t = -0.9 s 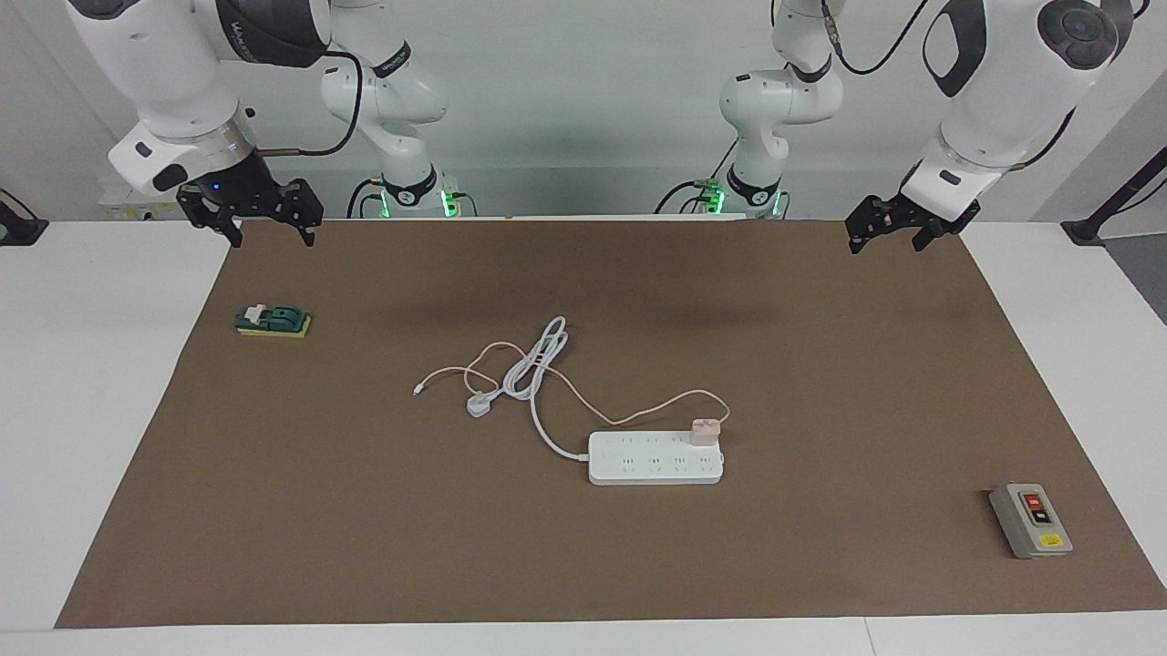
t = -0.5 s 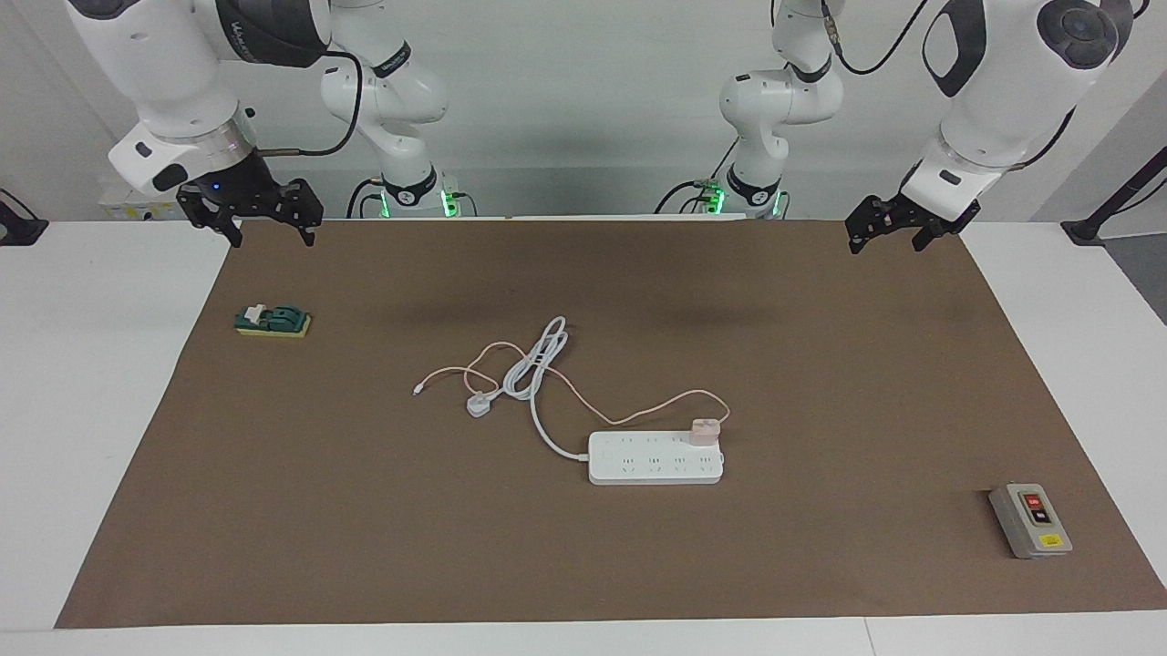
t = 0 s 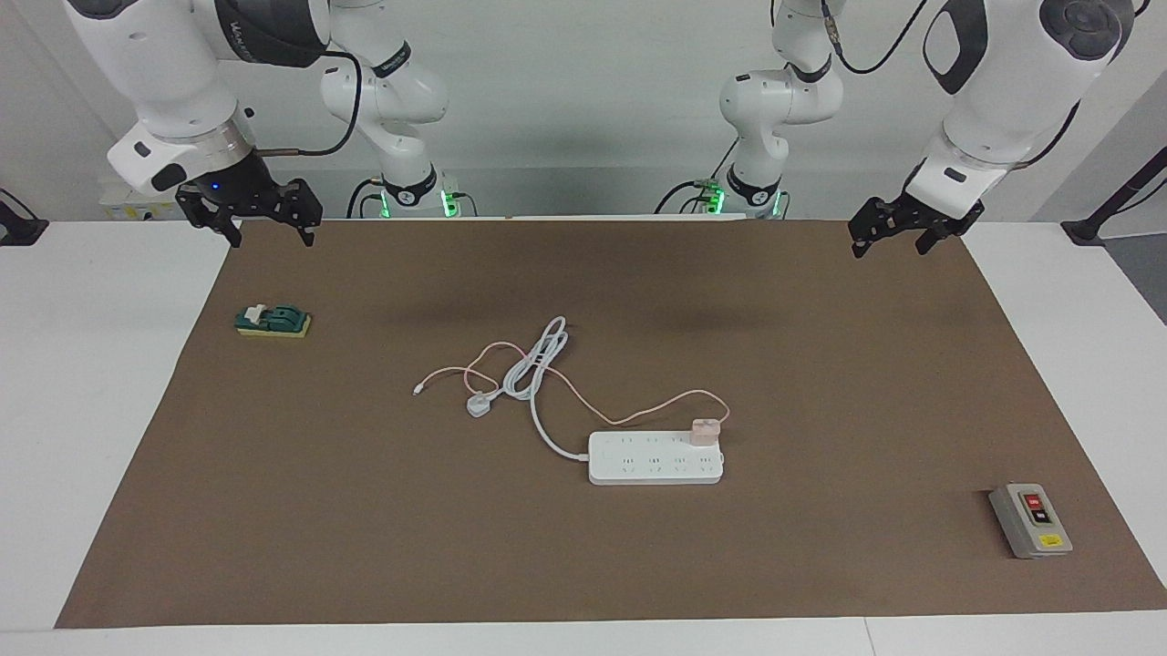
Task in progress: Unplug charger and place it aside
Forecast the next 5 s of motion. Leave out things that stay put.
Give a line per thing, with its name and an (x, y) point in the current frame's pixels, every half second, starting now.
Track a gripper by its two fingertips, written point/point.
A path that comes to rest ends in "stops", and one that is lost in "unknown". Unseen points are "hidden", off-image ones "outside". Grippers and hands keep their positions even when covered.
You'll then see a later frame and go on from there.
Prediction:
robot's left gripper: (860, 252)/(919, 248) (854, 271)/(901, 249) (813, 317)/(828, 273) (748, 390)/(739, 339) (717, 441)/(707, 390) (723, 459)/(709, 408) (721, 468)/(708, 420) (718, 461)/(709, 427) (711, 446)/(707, 430) stops
robot's right gripper: (241, 242)/(308, 241) (241, 241)/(307, 240) (287, 265)/(346, 268) (410, 305)/(452, 325) (516, 334)/(540, 369) (579, 379)/(593, 421) (596, 402)/(605, 448) (599, 425)/(609, 472) (597, 433)/(607, 481) stops

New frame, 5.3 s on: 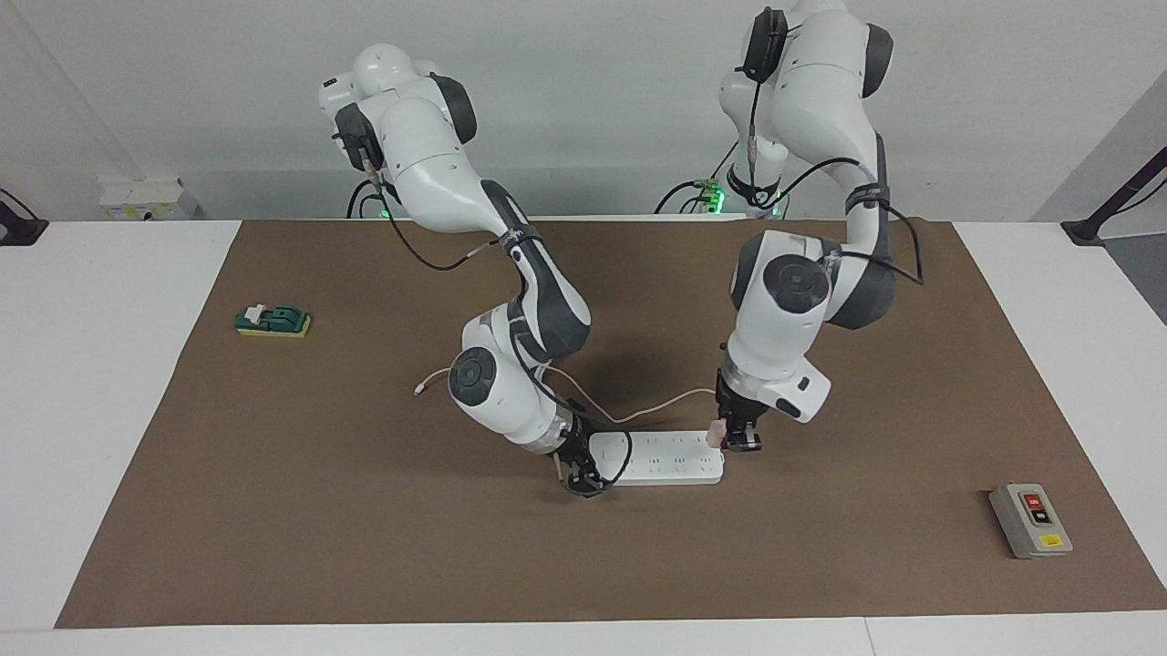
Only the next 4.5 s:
pink charger with cable: (720, 432) (802, 394) (886, 354) (953, 353) (923, 401) stops
robot's left gripper: (726, 446)/(721, 429) (820, 398)/(814, 381) (953, 347)/(952, 330) (954, 356)/(955, 339) (936, 346)/(945, 306) (908, 276)/(950, 257) (867, 246)/(924, 239) (869, 253)/(927, 251) stops
robot's right gripper: (595, 440)/(605, 484) (595, 440)/(605, 484) (597, 434)/(607, 482) (564, 402)/(576, 452) (459, 349)/(484, 393) (336, 319)/(388, 342) (231, 283)/(303, 283) (239, 229)/(307, 226) stops

